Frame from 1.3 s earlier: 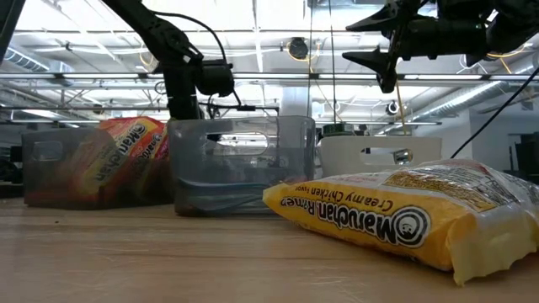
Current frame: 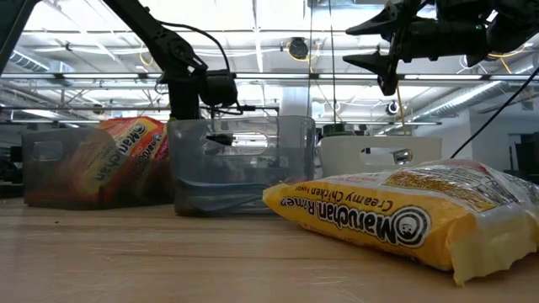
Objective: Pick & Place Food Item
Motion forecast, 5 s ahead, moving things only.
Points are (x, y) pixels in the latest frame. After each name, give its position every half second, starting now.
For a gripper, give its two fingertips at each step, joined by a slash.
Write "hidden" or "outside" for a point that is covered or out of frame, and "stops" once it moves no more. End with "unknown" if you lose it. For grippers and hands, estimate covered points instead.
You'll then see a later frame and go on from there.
robot's left gripper: (181, 177)/(208, 175) (181, 185)/(208, 185) (221, 183)/(247, 174) (264, 137)/(283, 124) (245, 118)/(261, 104) (247, 155)/(259, 144) (248, 172)/(260, 162) (251, 186)/(263, 174) (250, 187)/(261, 175) (254, 185)/(263, 175) (248, 191)/(256, 185)
robot's right gripper: (345, 34)/(343, 58) (347, 31)/(344, 56) (347, 32)/(344, 57) (347, 32)/(344, 57) (357, 19)/(350, 47) (348, 37)/(346, 62) stops

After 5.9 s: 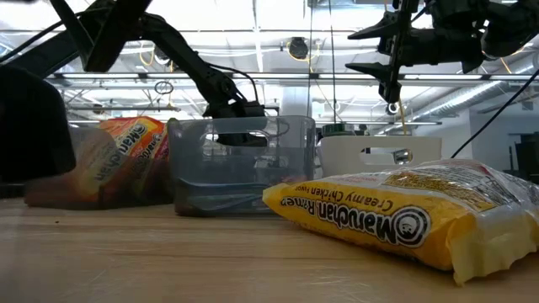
brown snack packet: hidden hidden hidden (308, 69) (319, 64) (319, 64) (321, 62) (324, 60) (329, 60) (339, 68) (358, 79)
robot's left gripper: (251, 191)/(251, 191) (257, 172)/(258, 171) (281, 120)/(281, 120) (310, 52)/(310, 52) (326, 32)/(326, 32) (326, 32)/(326, 32) (327, 30)/(327, 30) (331, 26)/(331, 26) (329, 28)/(330, 25) (310, 13)/(312, 2) (245, 23)/(249, 14)
robot's right gripper: (347, 39)/(345, 64) (348, 39)/(346, 64) (348, 39)/(346, 64) (347, 30)/(345, 50) (337, 30)/(336, 44) (337, 45)/(339, 55) (341, 40)/(342, 53) (342, 39)/(341, 44) (340, 40)/(340, 40) (345, 42)/(345, 42) (357, 43)/(357, 43)

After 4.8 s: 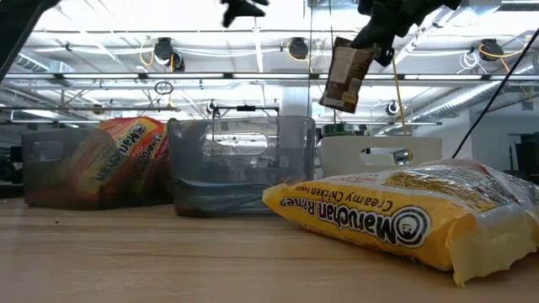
brown snack packet: (347, 75) (374, 85) (383, 105) (390, 123) (386, 136) (382, 148) (382, 154) stops
robot's left gripper: (267, 14)/(270, 3) (252, 26)/(255, 16) (304, 23)/(304, 8) outside outside outside outside outside outside outside (231, 2)/outside
robot's right gripper: (352, 46)/(352, 46) (374, 51)/(374, 51) (387, 56)/(387, 56) (384, 86)/(384, 86) (385, 112)/(385, 112) (381, 125)/(381, 125) (379, 117)/(379, 120) (378, 113)/(379, 128) (365, 118)/(375, 134) (324, 44)/(327, 65) outside

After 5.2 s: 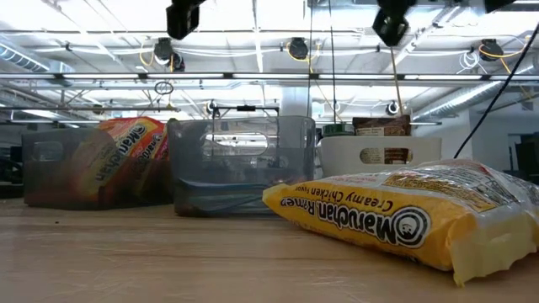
yellow ramen packet: (417, 215) (417, 215) (417, 215) (417, 215) (417, 215) (417, 215) (417, 215) (416, 215) (417, 215) (425, 215) (469, 198)
robot's left gripper: outside outside outside outside (231, 54)/(248, 11) (257, 27)/outside (277, 169)/(314, 133) (271, 185)/(302, 162) (263, 197)/(293, 177) (278, 196)/(301, 179) (333, 154)/(334, 153)
robot's right gripper: outside outside (408, 23)/(384, 67) (378, 107)/(361, 132) (393, 79)/(372, 114) (480, 57)/(440, 104) outside/(439, 32) outside/(448, 35) outside/(462, 30) outside/(454, 33) outside/(442, 41)

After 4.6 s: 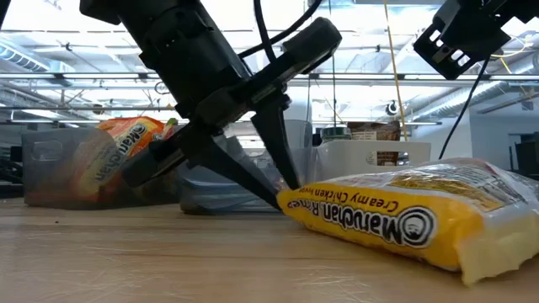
yellow ramen packet: (426, 215) (480, 194) (470, 162) (459, 136) (446, 134) (443, 130) (475, 118) (507, 105) (498, 19) (494, 29) (458, 48)
robot's left gripper: (282, 193)/(298, 182) (347, 134)/(348, 133) (385, 24)/(386, 24) (381, 27)/(382, 27) (391, 32)/(392, 31) (394, 33)/(394, 33) (414, 10)/(417, 6) outside outside outside outside
robot's right gripper: outside/(453, 34) outside/(441, 41) outside/(420, 11) (466, 11)/(434, 45) (474, 29)/(439, 61) (474, 63)/(457, 75) (461, 74)/(461, 74) (475, 46)/(475, 46) outside outside (452, 1)/(452, 1)

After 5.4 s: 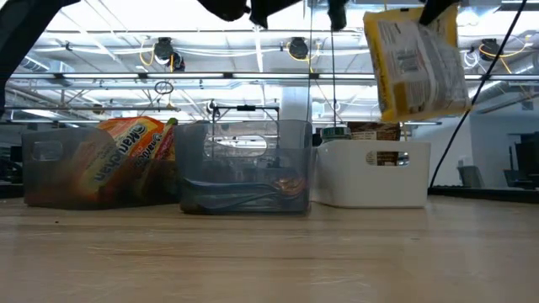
yellow ramen packet: (416, 64) (387, 77) (380, 76) (367, 77) (372, 73) (371, 69) (367, 66) (366, 64) (327, 50) (237, 13) (200, 0)
robot's left gripper: outside (366, 7)/outside (365, 37)/(368, 13) (360, 46)/(363, 24) (355, 49)/(358, 29) (355, 47)/(357, 30) (357, 35)/(357, 34) (357, 31)/(357, 31) (328, 25)/(328, 25) outside outside
robot's right gripper: (424, 24)/(424, 24) (399, 50)/(399, 50) (382, 47)/(382, 47) (370, 46)/(370, 46) (364, 40)/(364, 40) (363, 41)/(363, 41) (363, 42)/(363, 42) (364, 40)/(364, 40) (382, 1)/(384, 12) (382, 0)/(384, 11) outside

